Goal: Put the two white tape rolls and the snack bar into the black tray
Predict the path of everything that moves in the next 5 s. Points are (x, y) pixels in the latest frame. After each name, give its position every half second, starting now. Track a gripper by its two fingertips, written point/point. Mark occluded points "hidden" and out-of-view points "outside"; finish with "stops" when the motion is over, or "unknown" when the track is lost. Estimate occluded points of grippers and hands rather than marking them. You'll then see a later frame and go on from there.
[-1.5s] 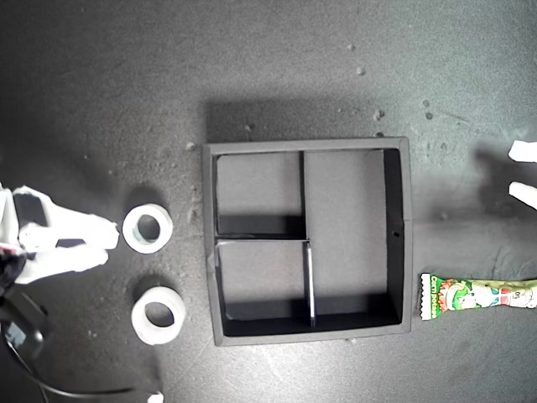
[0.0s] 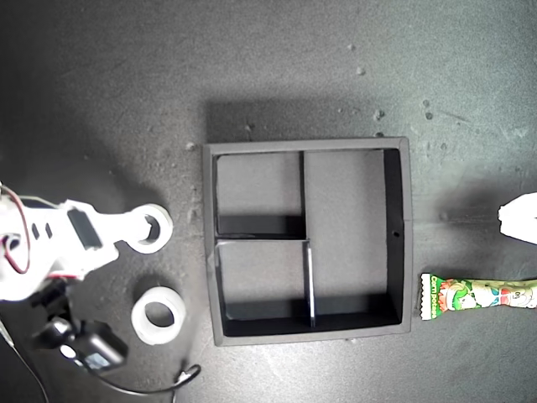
small white tape roll: (148, 228) (148, 228) (146, 227) (145, 225) (186, 236) (262, 269) (268, 277) (264, 283) stops
green wrapped snack bar: (497, 295) (497, 295) (497, 295) (497, 295) (497, 295) (497, 295) (497, 294) (496, 292) (493, 292) (493, 268) (487, 247)
left gripper: (149, 225)/(148, 233) (154, 225)/(139, 233) (154, 225)/(133, 232) (150, 224)/(135, 230) (186, 235)/(172, 240) (263, 267)/(248, 269) (268, 270)/(253, 273) (252, 254)/(238, 262) (181, 292)/(171, 299) (143, 307)/(132, 313) (150, 312)/(138, 318)
right gripper: (499, 213)/(501, 228) (500, 208)/(502, 224) (501, 205)/(503, 221) (501, 196)/(501, 213) (504, 177)/(499, 196) (478, 262)/(479, 280) (475, 289)/(488, 315) (481, 273)/(493, 310) (485, 273)/(495, 303) (491, 251)/(498, 277) (479, 251)/(489, 266)

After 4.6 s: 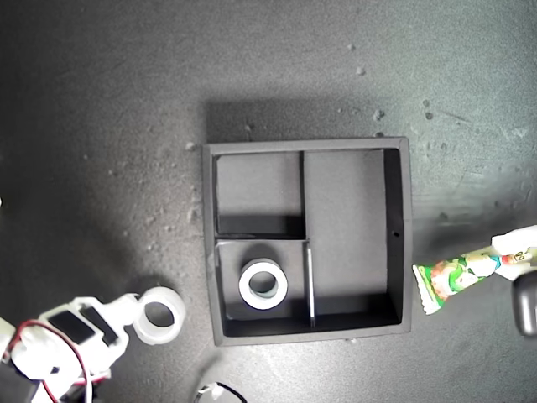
translucent white tape roll: (159, 315) (159, 315) (159, 315) (159, 315) (148, 303) (215, 249) (270, 195) (259, 195) (252, 195) stops
green wrapped snack bar: (493, 260) (486, 243) (410, 244) (386, 217) (392, 214) (368, 206) (368, 206) (367, 208) stops
left gripper: (141, 306)/(130, 311) (153, 314)/(140, 320) (166, 319)/(144, 330) (162, 316)/(146, 327) (151, 307)/(137, 317) (216, 250)/(201, 260) (270, 196)/(252, 205) (243, 197)/(230, 208) (174, 191)/(166, 207) (97, 190)/(91, 210) (95, 200)/(90, 219)
right gripper: (493, 243)/(499, 269) (476, 254)/(486, 265) (389, 264)/(400, 273) (362, 233)/(374, 242) (371, 230)/(381, 240) (353, 208)/(364, 217) (527, 225)/(528, 245) (508, 217)/(509, 234) (500, 205)/(501, 220) (512, 194)/(513, 209) (524, 191)/(526, 206)

